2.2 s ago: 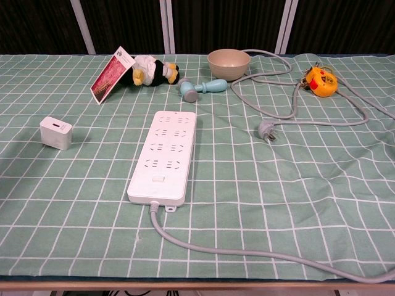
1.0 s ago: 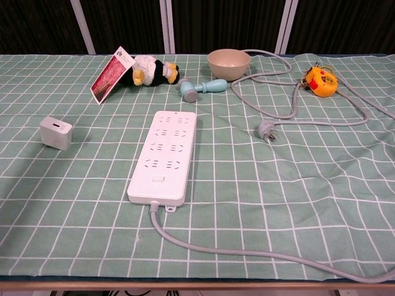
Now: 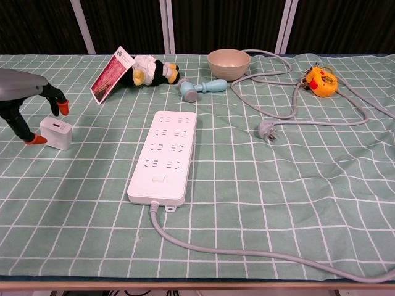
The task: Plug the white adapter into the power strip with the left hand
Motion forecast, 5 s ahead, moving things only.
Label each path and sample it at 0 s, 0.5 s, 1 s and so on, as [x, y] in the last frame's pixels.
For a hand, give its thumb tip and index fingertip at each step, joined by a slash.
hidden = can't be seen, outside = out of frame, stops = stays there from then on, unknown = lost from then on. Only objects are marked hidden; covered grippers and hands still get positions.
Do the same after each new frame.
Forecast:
white adapter: [56, 133] [55, 134] [59, 127] [89, 108] [135, 101] [158, 110] [168, 113] [170, 116] [170, 119] [166, 121] [165, 122]
left robot hand: [45, 141]/[65, 113] [52, 140]/[65, 121] [62, 132]/[70, 117] [93, 111]/[100, 95] [138, 102]/[145, 85] [162, 112]/[168, 96] [172, 114]/[177, 100] [174, 117]/[179, 103] [174, 121]/[178, 106] [171, 123]/[175, 109] [168, 125]/[172, 110]

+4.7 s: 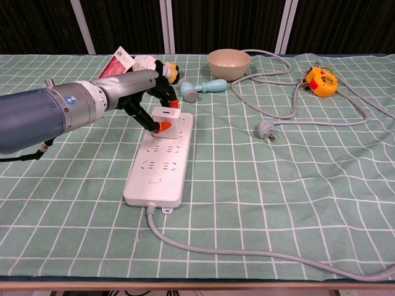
white adapter: [165, 123] [164, 122] [160, 123] [159, 124] [157, 125] stops
white power strip: [160, 160] [157, 160] [154, 161] [151, 162] stops
left robot hand: [170, 124]/[174, 110] [167, 126]/[171, 110] [164, 128]/[167, 113] [164, 117]/[171, 74] [177, 94]/[178, 53] [214, 88]/[195, 79] [218, 80]/[199, 75] [206, 85]/[188, 78] [198, 90]/[180, 82] [196, 94]/[177, 85] [193, 97]/[174, 88]

